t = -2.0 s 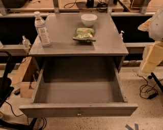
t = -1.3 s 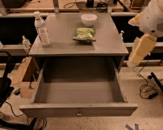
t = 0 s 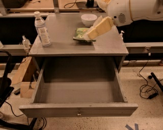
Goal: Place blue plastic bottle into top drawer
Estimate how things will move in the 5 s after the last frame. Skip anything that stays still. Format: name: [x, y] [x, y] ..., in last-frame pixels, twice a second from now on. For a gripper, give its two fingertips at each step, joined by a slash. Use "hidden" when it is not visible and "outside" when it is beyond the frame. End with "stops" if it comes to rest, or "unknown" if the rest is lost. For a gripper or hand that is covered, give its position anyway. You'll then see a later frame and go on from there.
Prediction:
clear plastic water bottle: [42, 30] [42, 30] [42, 30] [42, 30] [42, 30] [42, 30] [42, 30] [42, 30] [42, 30] [39, 31] [38, 30]
robot gripper: [85, 38]/[97, 1] [83, 36]/[96, 2] [71, 29]/[86, 1] [59, 24]/[76, 1] [52, 25]/[70, 4] [47, 28]/[64, 9] [43, 32]/[59, 16] [37, 34]/[52, 19] [28, 31]/[41, 18] [26, 27]/[34, 18] [25, 26]/[33, 17]

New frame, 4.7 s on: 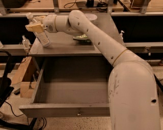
clear plastic water bottle: [39, 31] [37, 29] [37, 25] [38, 19] [47, 30] [60, 49] [70, 60] [75, 64] [73, 67] [71, 70] [69, 74]
robot gripper: [26, 27]/[34, 18] [25, 26]/[33, 16] [24, 21]/[32, 10] [22, 14]/[31, 3] [32, 25]/[41, 14] [47, 46]/[57, 35] [59, 57]/[68, 46] [66, 61]/[75, 51] [64, 65]/[73, 54] [62, 69]/[70, 59] [60, 74]/[67, 63]

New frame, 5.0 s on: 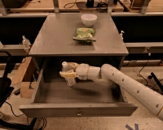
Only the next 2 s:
robot gripper: [60, 74]/[67, 63] [60, 74]/[67, 64] [60, 75]/[67, 65] [59, 77]/[67, 63] [59, 84]/[70, 60]

